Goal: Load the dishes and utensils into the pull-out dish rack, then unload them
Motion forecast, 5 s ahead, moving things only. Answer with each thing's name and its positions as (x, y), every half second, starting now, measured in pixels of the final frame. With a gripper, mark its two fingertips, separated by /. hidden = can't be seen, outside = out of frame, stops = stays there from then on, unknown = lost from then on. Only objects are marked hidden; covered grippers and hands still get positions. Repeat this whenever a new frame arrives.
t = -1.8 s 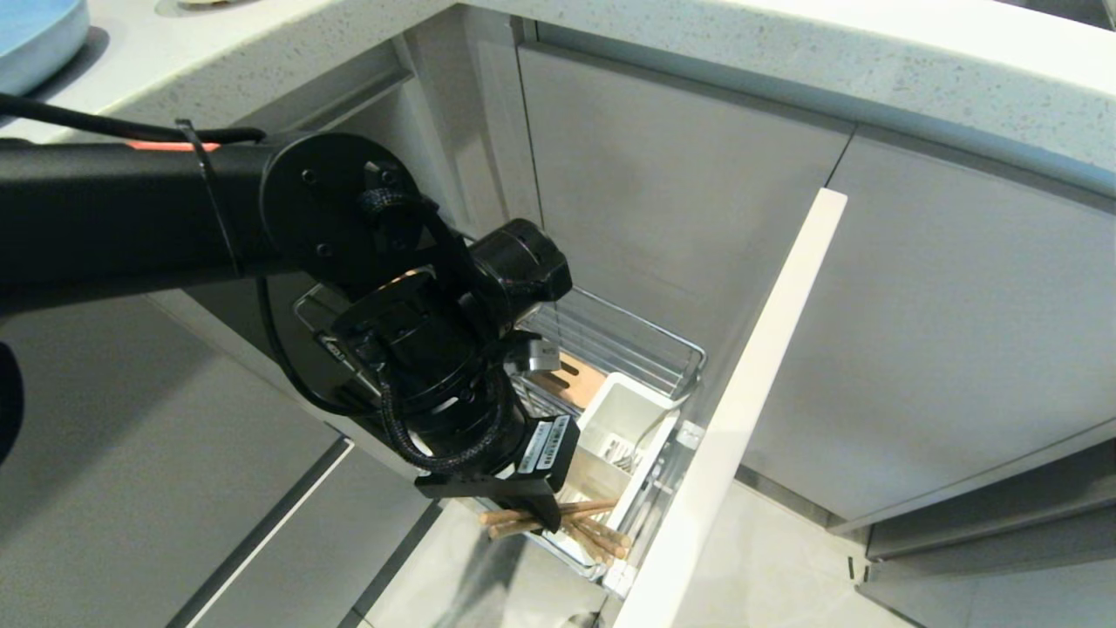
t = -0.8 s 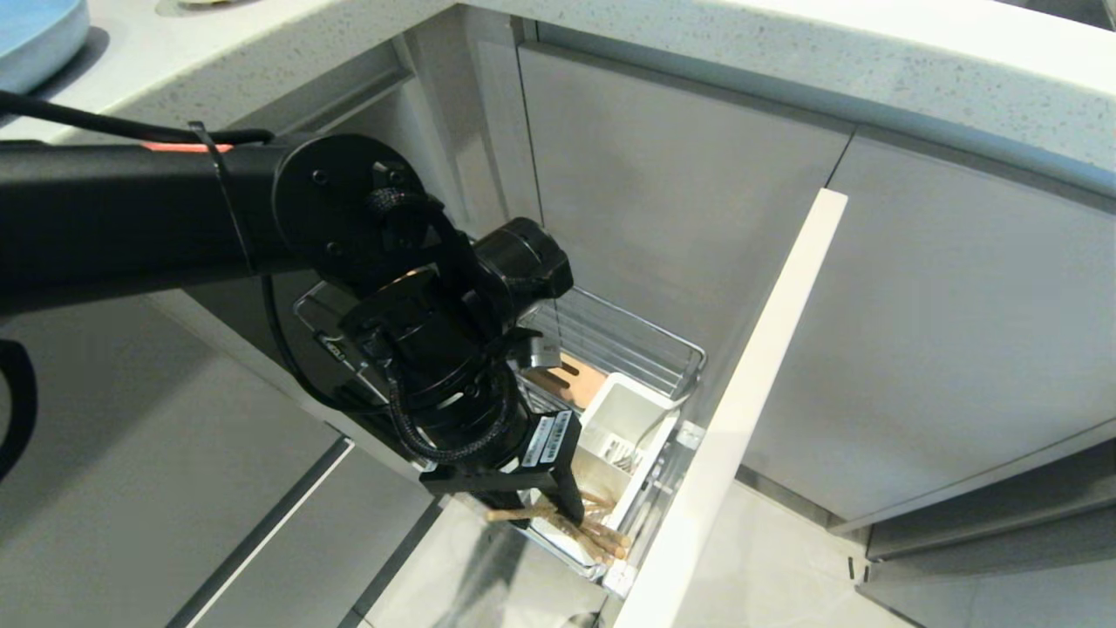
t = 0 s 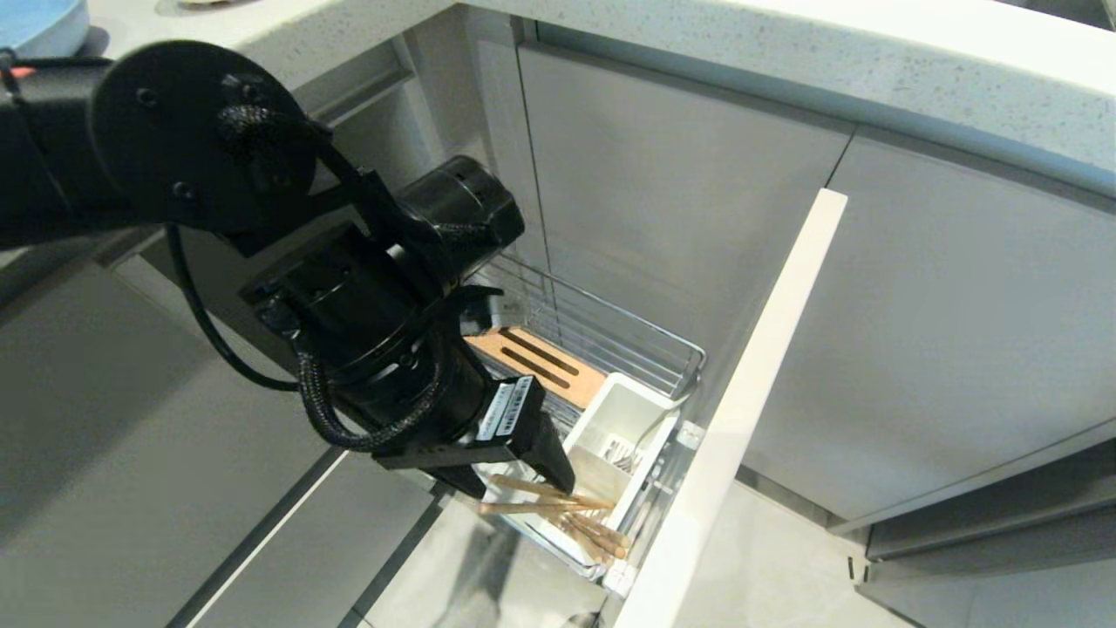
robot's left gripper: (485, 498)/(572, 501) (467, 444)/(469, 444) (359, 331)/(361, 330) (27, 89)/(28, 87) outside outside outside outside outside outside outside

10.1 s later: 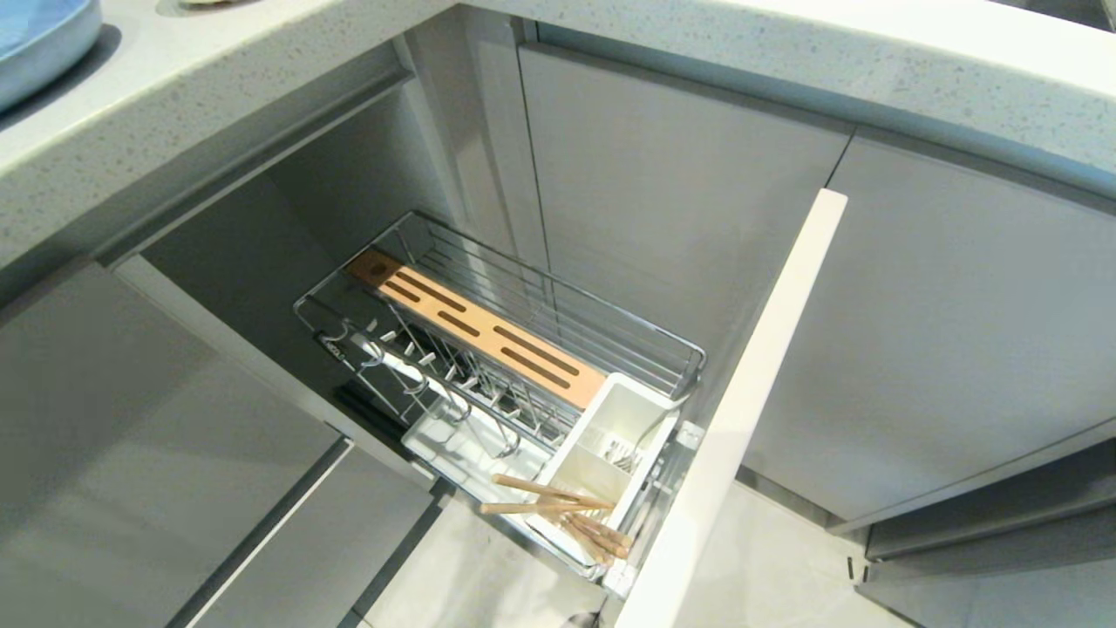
metal spoon: hidden hidden (96, 61) (205, 210) (334, 326) (442, 394) (518, 431) (558, 444) (586, 451) (594, 456) (599, 462)
robot's left gripper: outside outside (63, 54)/(62, 51) (244, 243)/(244, 241) (393, 348)/(394, 348) (482, 401)/(484, 402) (544, 437)/(547, 438) (579, 454)/(581, 454) (605, 454)/(608, 454) (616, 464)/(619, 464) (619, 463)/(621, 463)

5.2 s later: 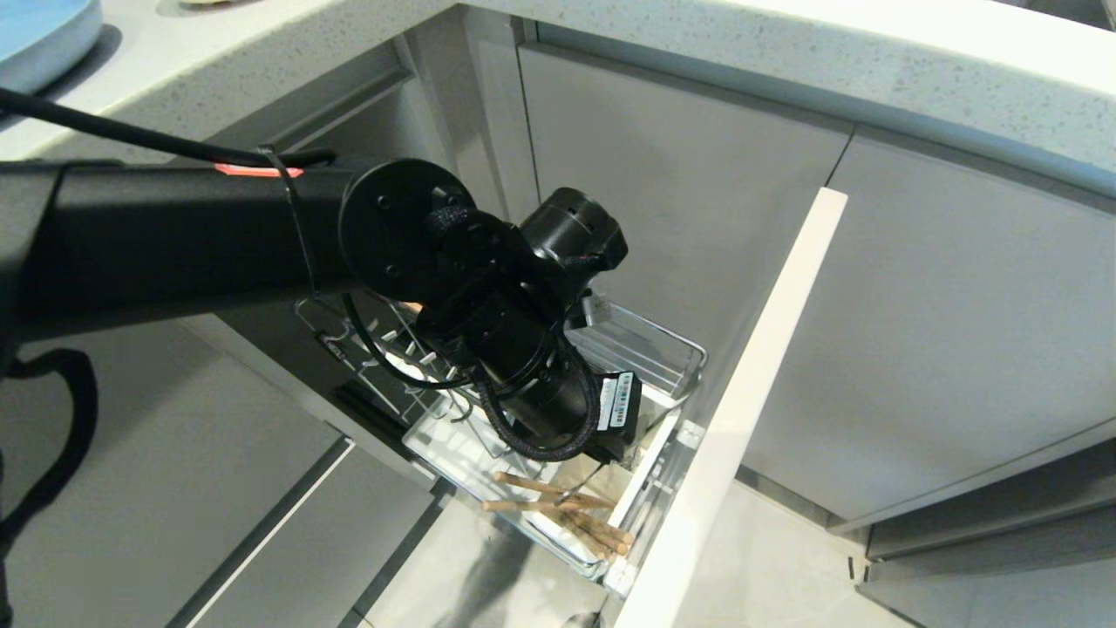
metal spoon: (602, 464) (629, 467) stops
robot's left gripper: (619, 463)/(621, 463) (590, 459)/(647, 462) (569, 439)/(658, 439) (541, 379)/(580, 376) (447, 261)/(449, 260) (231, 35)/(232, 34) outside outside outside outside outside

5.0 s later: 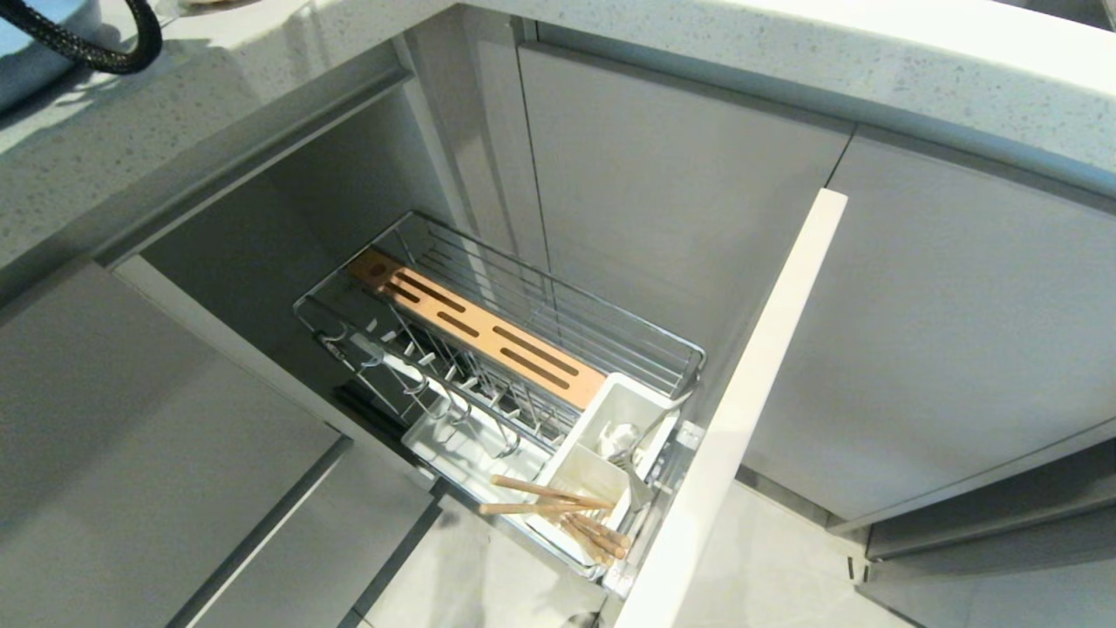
white bowl: (209, 0) (209, 0) (209, 0) (202, 0) hidden hidden hidden hidden hidden (435, 110) (479, 181)
robot's left gripper: outside outside outside outside outside outside outside outside outside (506, 66)/(508, 59) (538, 209)/(541, 205)

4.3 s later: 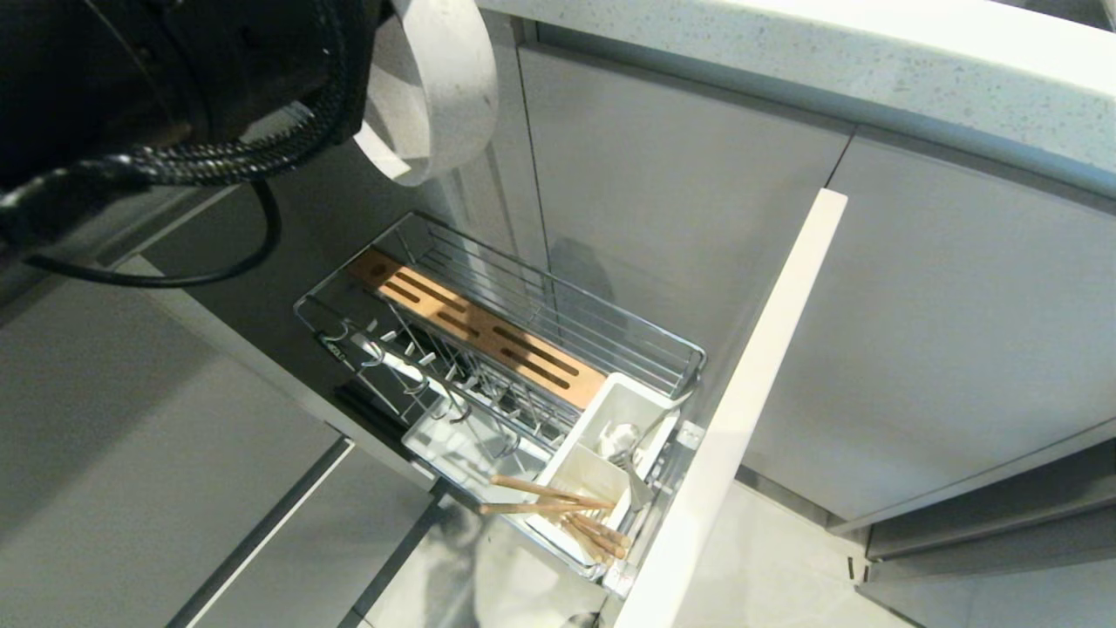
white bowl: (415, 77) (459, 148) (502, 219) (541, 274) (556, 276) (568, 287) (575, 294) (576, 300) (578, 305) (579, 310) (579, 314)
robot's left gripper: outside (529, 153)/(532, 148) (548, 237)/(550, 233) (549, 213)/(550, 209) (560, 225)/(561, 222) (571, 235)/(572, 231) (574, 243)/(575, 240) (573, 247)/(573, 243) (577, 261)/(577, 258) (576, 267)/(577, 264) (578, 278)/(579, 272)

